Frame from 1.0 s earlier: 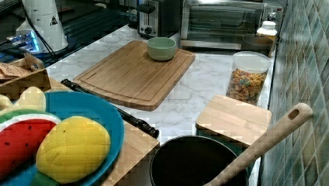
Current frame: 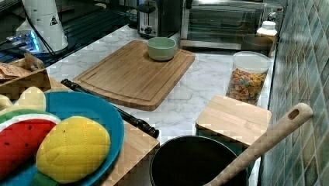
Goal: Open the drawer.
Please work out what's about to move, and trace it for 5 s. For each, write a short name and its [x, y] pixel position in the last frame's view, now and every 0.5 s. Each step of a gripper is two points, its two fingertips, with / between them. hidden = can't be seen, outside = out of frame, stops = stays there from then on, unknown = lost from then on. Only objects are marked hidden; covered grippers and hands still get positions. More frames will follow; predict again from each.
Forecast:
wooden drawer with black handle: [72, 137] [72, 137] [72, 137] [72, 137] [72, 137] [72, 137] [72, 137] [72, 137] [72, 137] [80, 132] [98, 119]
black two-finger robot gripper: outside [119, 24]/[147, 27] [117, 44]/[146, 42] [115, 63]/[144, 57] [105, 82]/[135, 76] [94, 102]/[125, 97] [93, 107]/[124, 101] [93, 113]/[123, 106] [93, 123]/[120, 113] [99, 118]/[126, 109] [114, 103]/[141, 97]

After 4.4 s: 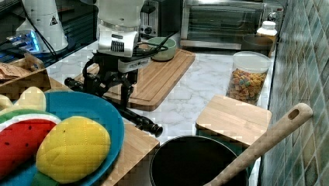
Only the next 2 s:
wooden drawer with black handle: [76, 134] [94, 122] [113, 109] [125, 101] [134, 95]
black two-finger robot gripper: [96, 121]/[123, 111] [111, 106]/[138, 99] [127, 92]/[152, 87] [139, 82]/[163, 79] [149, 76]/[171, 74]

